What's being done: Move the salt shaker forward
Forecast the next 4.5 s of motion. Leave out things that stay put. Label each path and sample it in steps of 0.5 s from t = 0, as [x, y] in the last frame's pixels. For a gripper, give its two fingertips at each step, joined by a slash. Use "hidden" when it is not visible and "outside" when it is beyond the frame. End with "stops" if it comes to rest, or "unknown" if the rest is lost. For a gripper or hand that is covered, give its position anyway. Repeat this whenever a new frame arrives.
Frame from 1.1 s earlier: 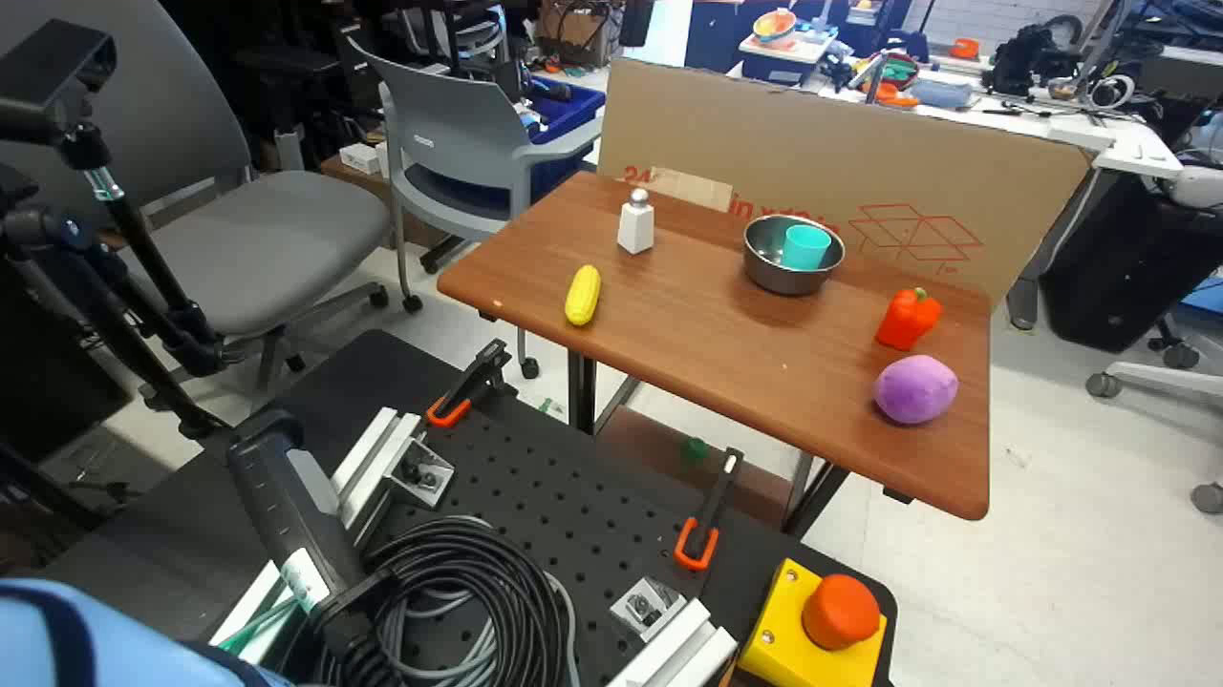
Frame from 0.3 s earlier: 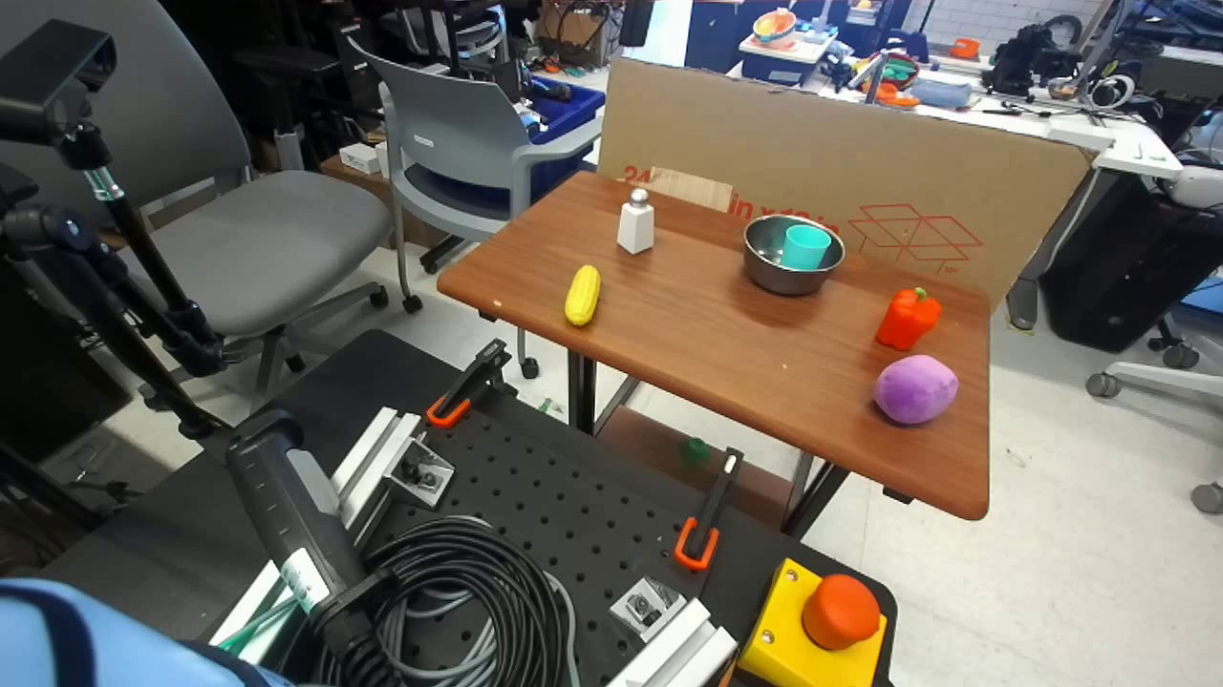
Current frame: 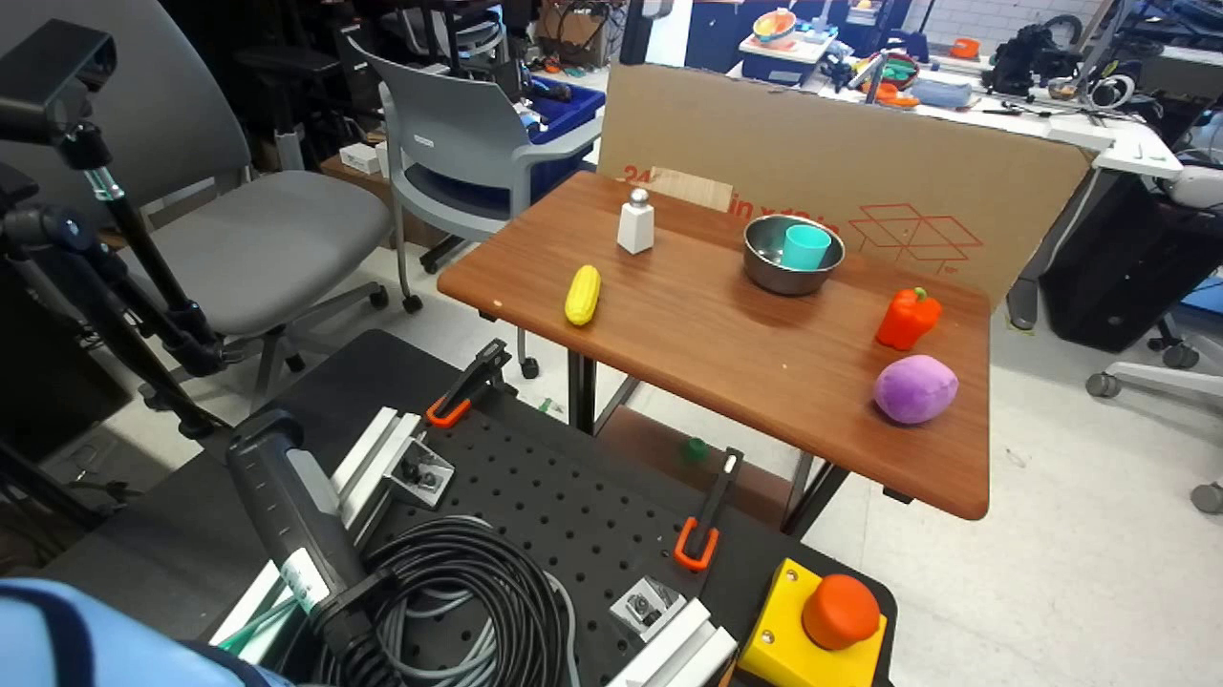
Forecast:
white salt shaker: [636, 223] [636, 223] [636, 223] [636, 223] [638, 220] [659, 201] [720, 204] [733, 276] [733, 327] [728, 341]
gripper: [632, 66]/[525, 33] [677, 199]/[599, 179] [676, 247]/[614, 230] [662, 219]/[606, 204] [649, 224]/[619, 216] [667, 194]/[645, 191] [742, 206]/[714, 205] [760, 285]/[733, 277] [742, 334]/[716, 322] [755, 344]/[706, 321]

